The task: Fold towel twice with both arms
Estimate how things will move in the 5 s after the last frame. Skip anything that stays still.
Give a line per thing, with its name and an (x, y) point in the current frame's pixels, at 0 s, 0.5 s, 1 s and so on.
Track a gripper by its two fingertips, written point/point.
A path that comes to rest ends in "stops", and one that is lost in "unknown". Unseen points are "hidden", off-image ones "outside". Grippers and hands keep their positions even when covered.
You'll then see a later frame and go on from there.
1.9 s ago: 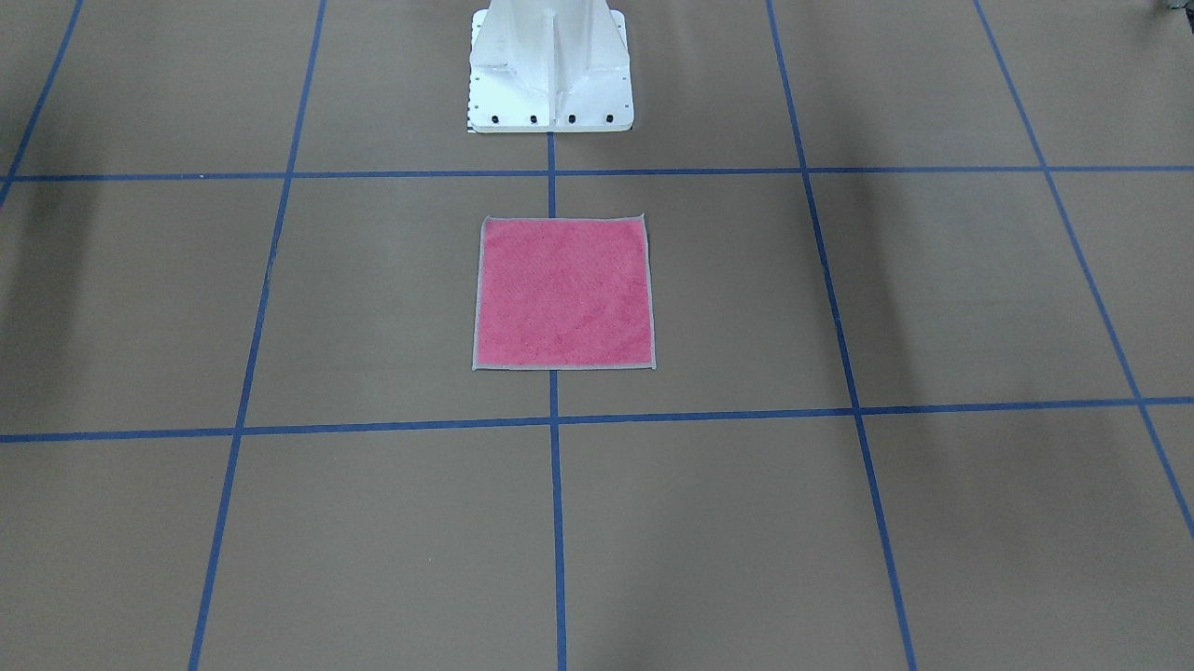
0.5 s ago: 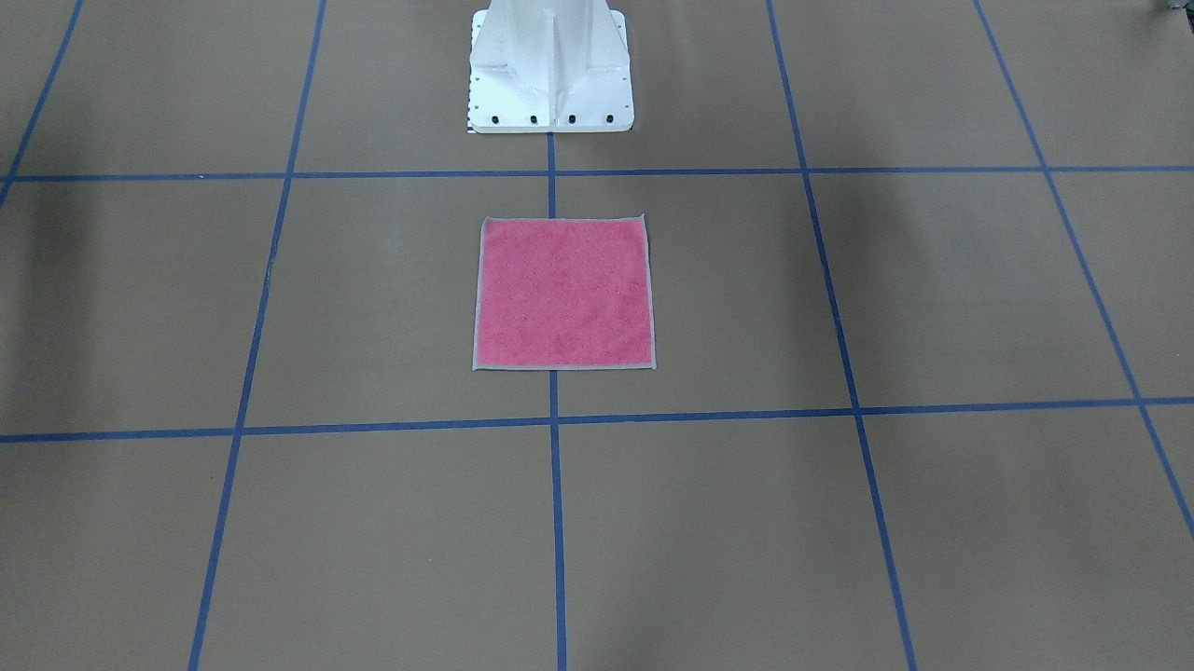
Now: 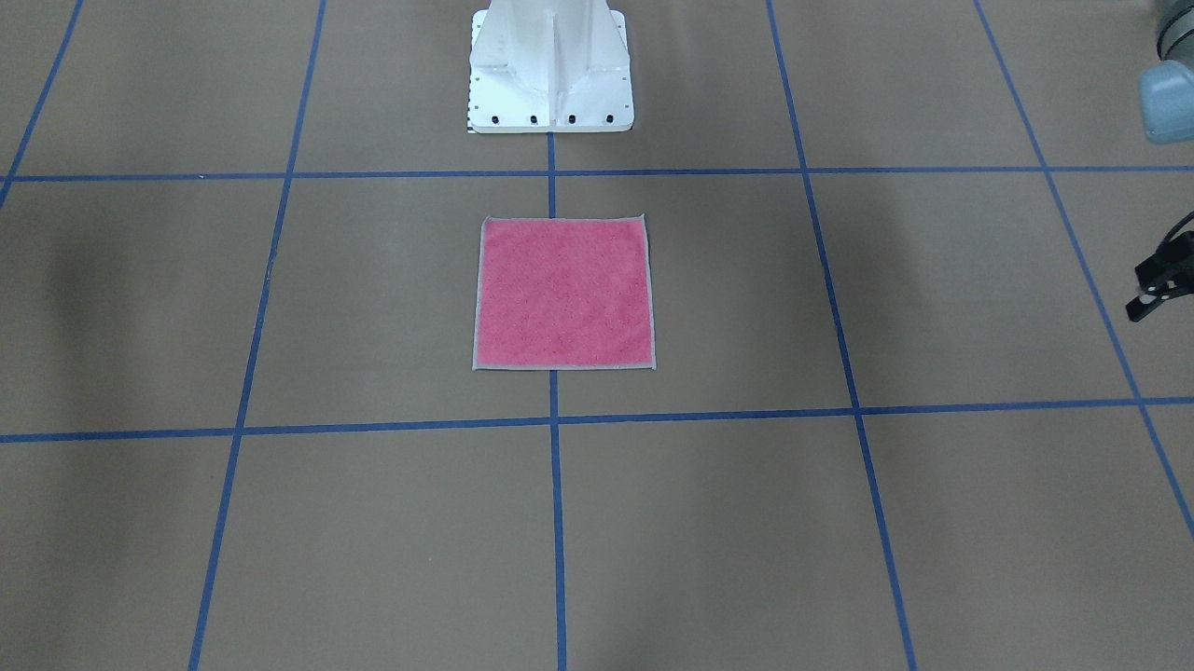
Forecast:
robot's left gripper: outside/(1135, 314) (976, 338)/(911, 333) (812, 311)/(760, 319) (714, 258)/(665, 266) (673, 235)/(625, 241) (657, 222)/(610, 227) (639, 234)/(619, 237) (636, 238)/(625, 239) (631, 237)/(630, 237) stops
robot's right gripper: outside (45, 317)/outside (212, 323)/(155, 317) (341, 282)/(288, 281) (407, 254)/(354, 256) (441, 250)/(387, 252) (448, 243)/(394, 245) (450, 237)/(397, 240) (464, 226)/(411, 229) (489, 213)/(438, 214) (498, 217)/(447, 218)

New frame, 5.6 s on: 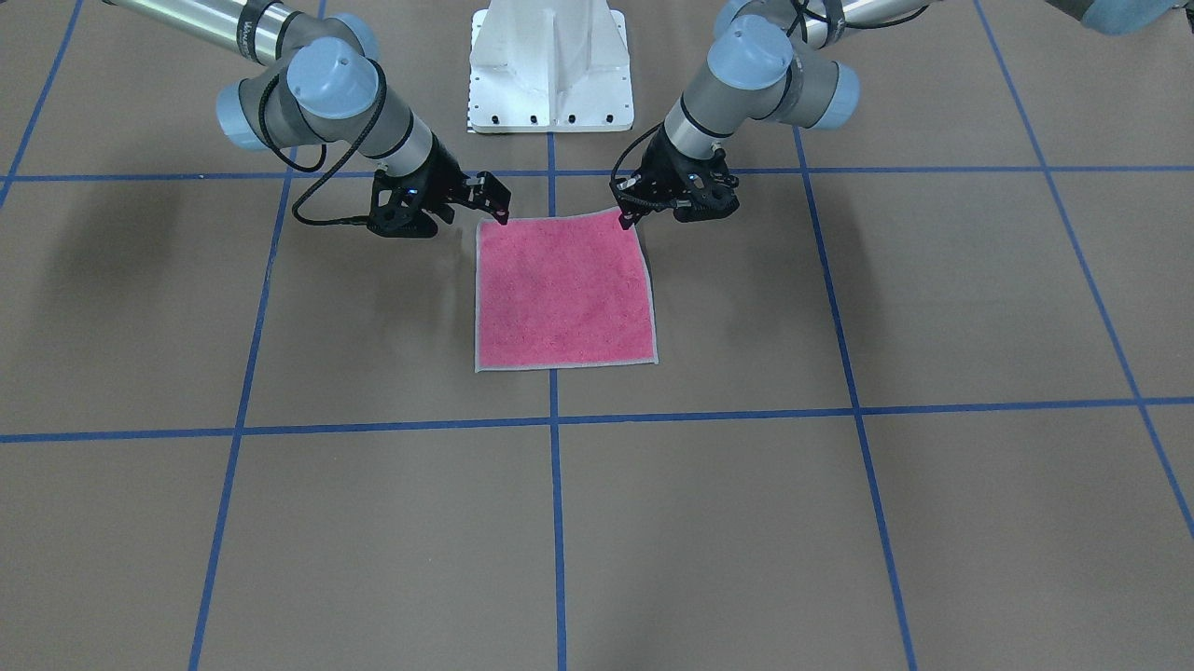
pink and grey towel: (565, 293) (565, 293) (565, 293) (565, 293) (565, 293) (566, 295) (567, 297) (568, 301) (572, 317) (576, 333) (581, 343)
robot's left gripper: (624, 228)/(623, 228) (625, 229)/(624, 229) (625, 228)/(624, 229) (626, 229)/(625, 229) (629, 230)/(628, 230) (630, 230)/(629, 230) (628, 227)/(627, 227) (642, 261)/(641, 261) (640, 312)/(639, 312) (656, 336)/(655, 336) (658, 340)/(657, 341)
robot's right gripper: (510, 224)/(460, 224) (506, 230)/(470, 229) (505, 230)/(472, 229) (501, 233)/(473, 232) (489, 232)/(488, 232) (490, 232)/(490, 232) (494, 225)/(494, 225) (487, 253)/(487, 253) (503, 291)/(503, 291) (498, 320)/(498, 320) (498, 333)/(498, 333)

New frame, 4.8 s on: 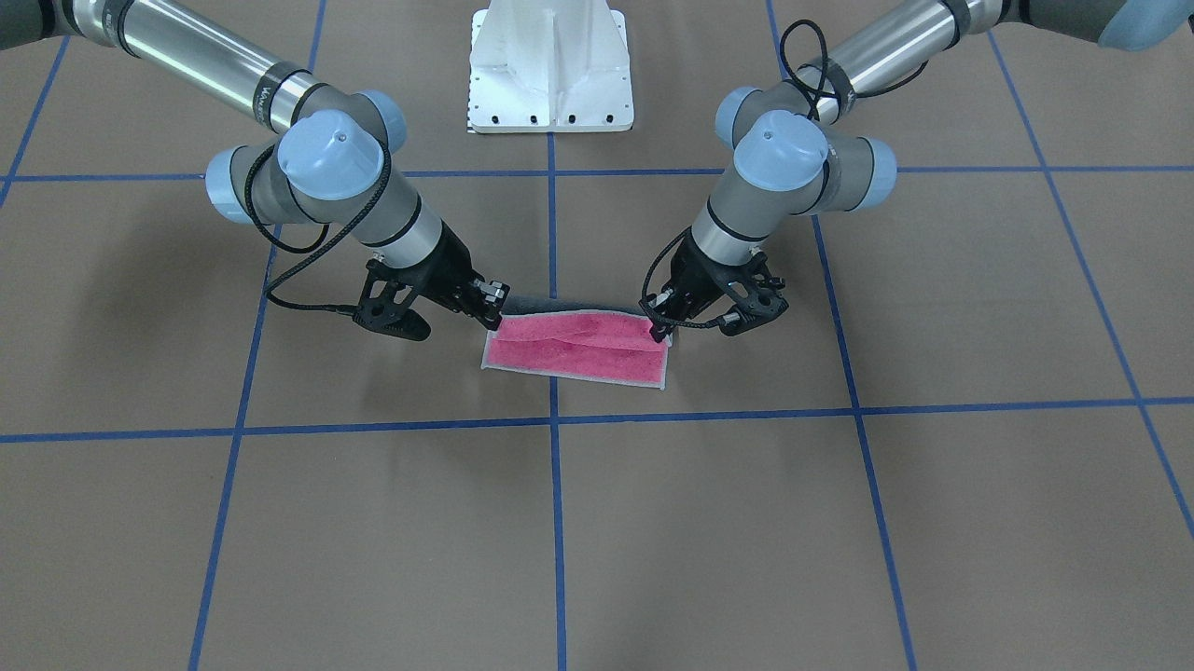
robot's left gripper: (657, 339)/(656, 339) (662, 345)/(661, 345) (669, 351)/(668, 352) (669, 352)/(663, 354) (686, 340)/(639, 358) (674, 345)/(625, 365) (659, 352)/(610, 372) (647, 359)/(597, 380) (646, 362)/(596, 383) (659, 390)/(610, 412) (660, 418)/(609, 443)
robot's right gripper: (500, 329)/(500, 329) (496, 336)/(496, 336) (495, 338)/(495, 338) (497, 338)/(497, 338) (508, 344)/(481, 338) (506, 351)/(451, 339) (483, 363)/(428, 349) (467, 369)/(412, 354) stops

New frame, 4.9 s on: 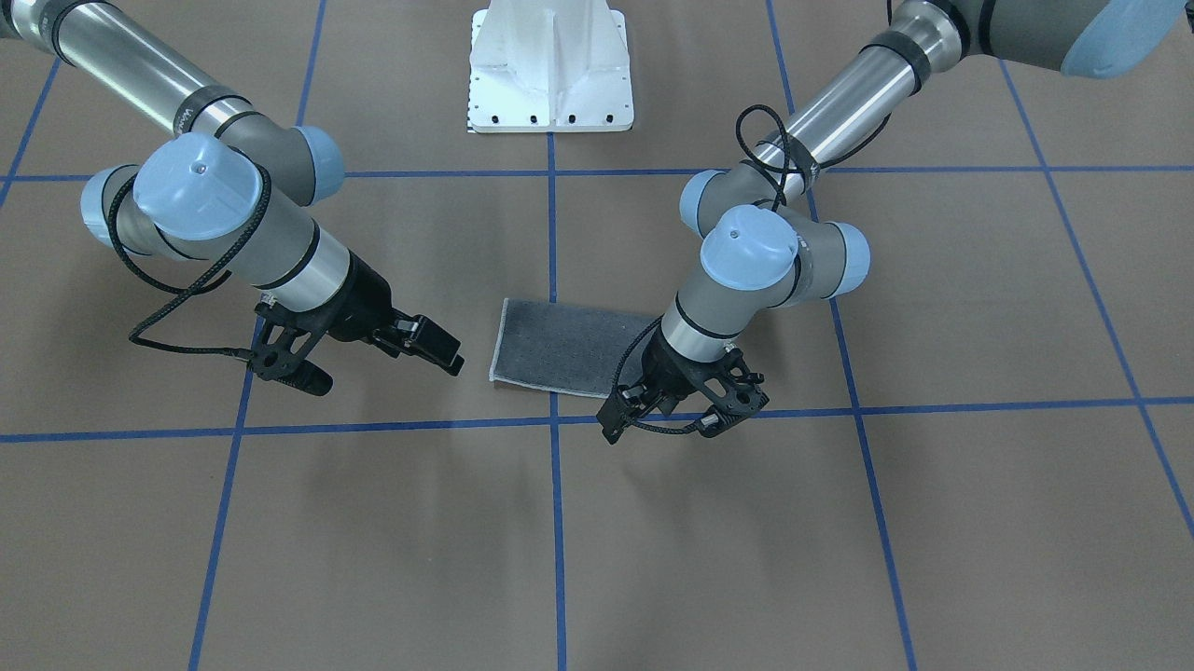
pink and grey towel: (588, 350) (588, 350) (588, 350) (588, 350) (588, 350) (588, 350) (588, 350) (588, 350) (587, 348) (586, 344) (584, 306)
robot's left gripper: (660, 414)/(610, 438) (677, 436)/(626, 463) (724, 456)/(671, 485) (731, 459)/(678, 488) (732, 460)/(679, 488) (732, 460)/(680, 489) (734, 460)/(682, 490) (734, 460)/(682, 490) (737, 461)/(685, 490) (742, 463)/(690, 493) (750, 468)/(699, 498)
robot's right gripper: (459, 370)/(405, 354) (460, 359)/(407, 343) (499, 337)/(447, 320) (529, 322)/(476, 304) (539, 314)/(486, 298) (530, 314)/(503, 306) (526, 314)/(508, 308) (523, 314)/(509, 310) (513, 316)/(513, 316) (518, 293)/(518, 292) (553, 232)/(553, 232)

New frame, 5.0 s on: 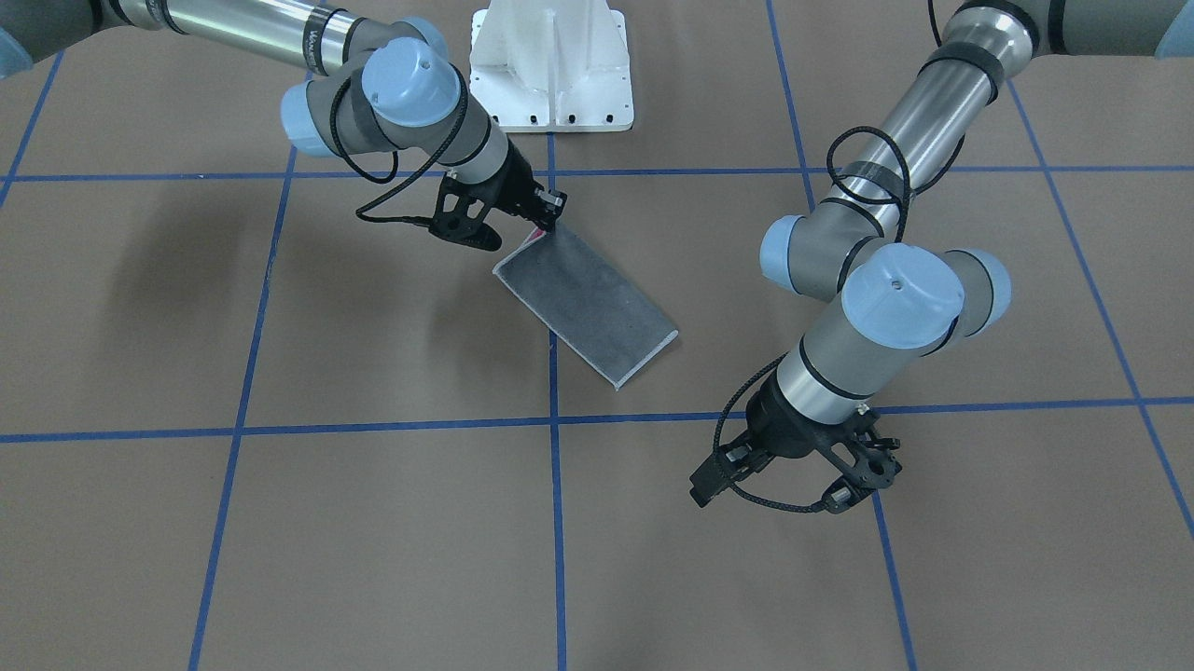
pink and grey towel: (584, 304) (601, 266) (611, 261) stops
robot's left gripper: (751, 469)/(699, 499) (765, 473)/(713, 502) (770, 474)/(718, 503) (773, 474)/(721, 503) (771, 455)/(720, 483) (787, 366)/(738, 392) (723, 241)/(677, 264) (684, 185)/(640, 203) (675, 173)/(632, 190) (669, 177)/(629, 193) (660, 184)/(632, 196)
robot's right gripper: (556, 229)/(556, 229) (606, 184)/(605, 184) (641, 189)/(641, 189) (652, 187)/(634, 186) (606, 191)/(551, 187) (454, 257)/(400, 248) (322, 323)/(264, 321) (270, 352)/(209, 353) stops

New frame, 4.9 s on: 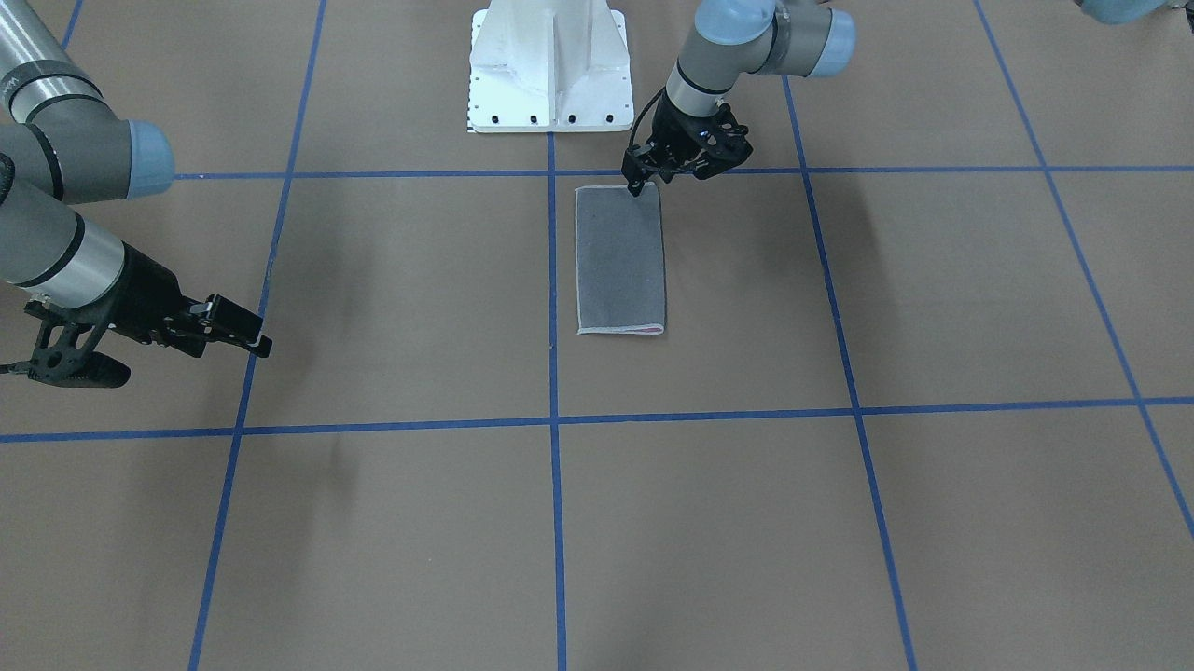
pink and grey towel: (619, 259) (619, 259) (619, 259) (619, 259) (618, 260) (616, 261) (617, 276) (618, 293) (621, 309) (626, 321) (629, 329)
robot's left gripper: (662, 183)/(632, 195) (658, 186)/(631, 196) (655, 188)/(630, 198) (651, 190)/(632, 198) (635, 192)/(634, 192) (615, 187)/(613, 188) (614, 219)/(613, 219) (613, 272)/(612, 272) (625, 297)/(624, 298) (635, 316)/(633, 317) (645, 337)/(644, 337)

